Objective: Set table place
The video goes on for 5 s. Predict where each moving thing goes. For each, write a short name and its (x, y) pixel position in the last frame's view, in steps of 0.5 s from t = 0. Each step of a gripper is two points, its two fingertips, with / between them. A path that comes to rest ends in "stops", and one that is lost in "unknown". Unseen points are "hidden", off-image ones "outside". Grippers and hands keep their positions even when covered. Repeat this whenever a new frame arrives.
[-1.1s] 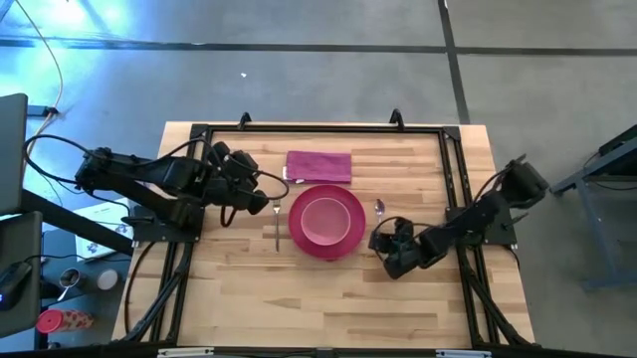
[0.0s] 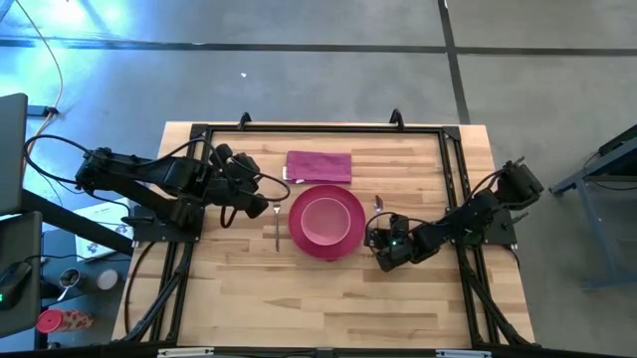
metal spoon: (378, 223) (373, 208) (365, 200) (345, 223) (338, 225) stops
robot's left gripper: (260, 171)/(263, 176) (260, 174)/(263, 179) (260, 174)/(263, 179) (260, 175)/(263, 179) (260, 176)/(263, 180) (259, 176)/(262, 180) (255, 189)/(256, 190) (267, 204)/(267, 204) (258, 208)/(258, 208) stops
robot's right gripper: (376, 237)/(376, 237) (379, 232)/(379, 232) (372, 223)/(372, 223) (360, 232)/(360, 232) (358, 228)/(358, 228) (358, 219)/(361, 213) (396, 156)/(396, 155) (417, 164)/(417, 164) (412, 185)/(412, 185) (402, 194)/(402, 194) (404, 188)/(404, 188)

